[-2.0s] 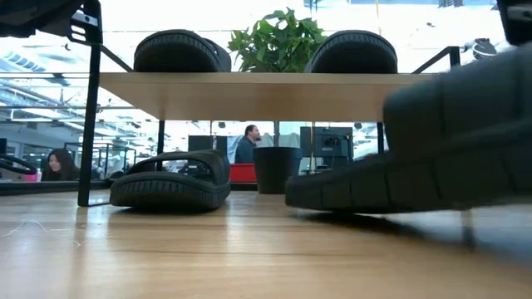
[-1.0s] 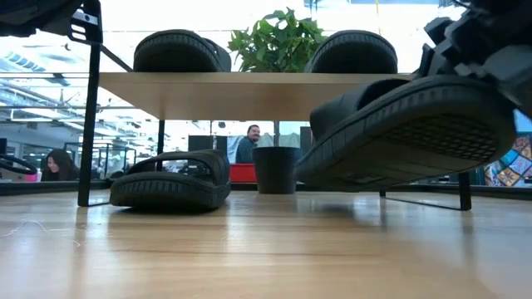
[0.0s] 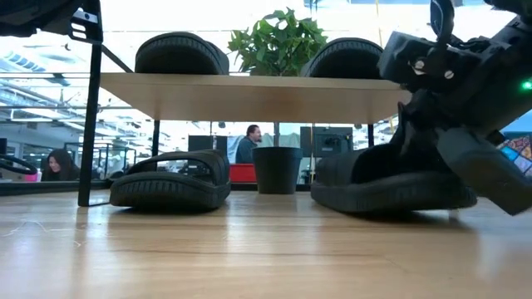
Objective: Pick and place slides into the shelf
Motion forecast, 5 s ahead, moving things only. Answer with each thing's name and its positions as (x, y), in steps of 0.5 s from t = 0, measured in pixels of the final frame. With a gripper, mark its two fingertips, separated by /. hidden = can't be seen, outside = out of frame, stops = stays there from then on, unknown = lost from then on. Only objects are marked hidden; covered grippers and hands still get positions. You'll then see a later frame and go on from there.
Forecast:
black slide sandal: (392, 181) (394, 186) (395, 186) (394, 187) (395, 188) (395, 188) (394, 188) (380, 187) (366, 186) stops
robot's right gripper: (369, 189)/(369, 185) (370, 195)/(368, 181) (363, 176)/(361, 151) (387, 68)/(385, 57) (423, 110)/(422, 110) (466, 170)/(466, 170) (414, 203)/(414, 203) (389, 234)/(389, 234) (368, 215)/(368, 215) (435, 57)/(435, 57) outside

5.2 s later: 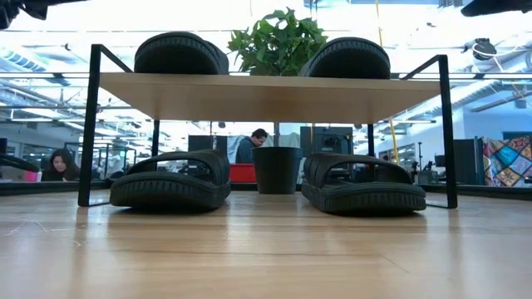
wooden shelf with black metal frame: (269, 106) (269, 106) (269, 106) (269, 106) (269, 106) (269, 106) (277, 106) stops
black slide sandal: (181, 55) (181, 55) (181, 55) (181, 55) (181, 55) (181, 55) (190, 55) (194, 56) (192, 56) stops
black slide sandal: (347, 60) (347, 60) (347, 60) (347, 60) (347, 60) (347, 60) (355, 61) (357, 63) (355, 63) (354, 61) (357, 58)
robot's left gripper: outside (102, 8)/(102, 7) (101, 21)/(101, 20) (95, 107)/(95, 107) (118, 102)/(118, 100) (131, 120)/(132, 118) (144, 133)/(145, 132) (143, 146)/(144, 145) (137, 153)/(138, 152) stops
robot's right gripper: (462, 9)/(462, 9) (451, 30)/(451, 30) (459, 44)/(459, 44) (462, 56)/(462, 56) (464, 93)/(464, 93) (445, 124)/(445, 124) (432, 133)/(432, 133) (432, 135)/(432, 135) (442, 136)/(442, 136) (436, 130)/(436, 130) (439, 128)/(439, 128)

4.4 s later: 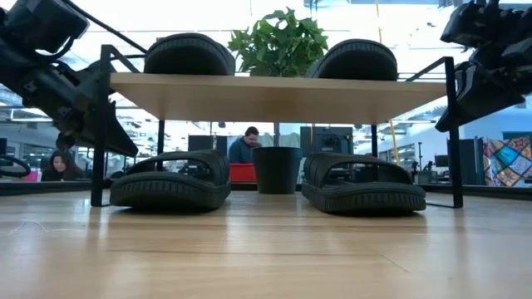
robot's left gripper: (137, 152)/(138, 152) (136, 154)/(137, 153) (134, 155)/(135, 154) (129, 148)/(129, 147) (125, 126)/(125, 126) (145, 5)/(145, 5) outside outside (112, 22)/(112, 22) (98, 26)/(98, 26) (105, 52)/(105, 52)
robot's right gripper: (433, 129)/(433, 129) (438, 127)/(438, 127) (447, 135)/(447, 135) (460, 143)/(460, 143) (497, 127)/(497, 127) outside outside outside (459, 12)/(459, 12) (451, 22)/(451, 22) (432, 41)/(432, 41)

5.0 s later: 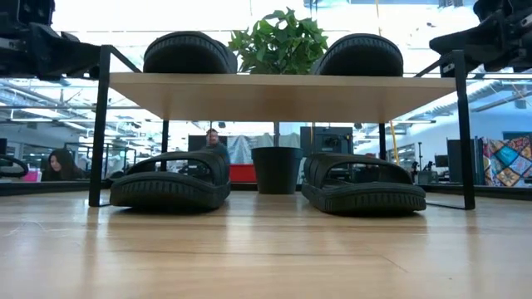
robot's left gripper: (105, 52)/(105, 52) (106, 65)/(106, 65) (109, 80)/(109, 80) (116, 118)/(116, 118) (119, 115)/(119, 115) stops
robot's right gripper: (432, 41)/(432, 41) (423, 68)/(423, 68) (423, 74)/(423, 74) (430, 64)/(430, 64) stops

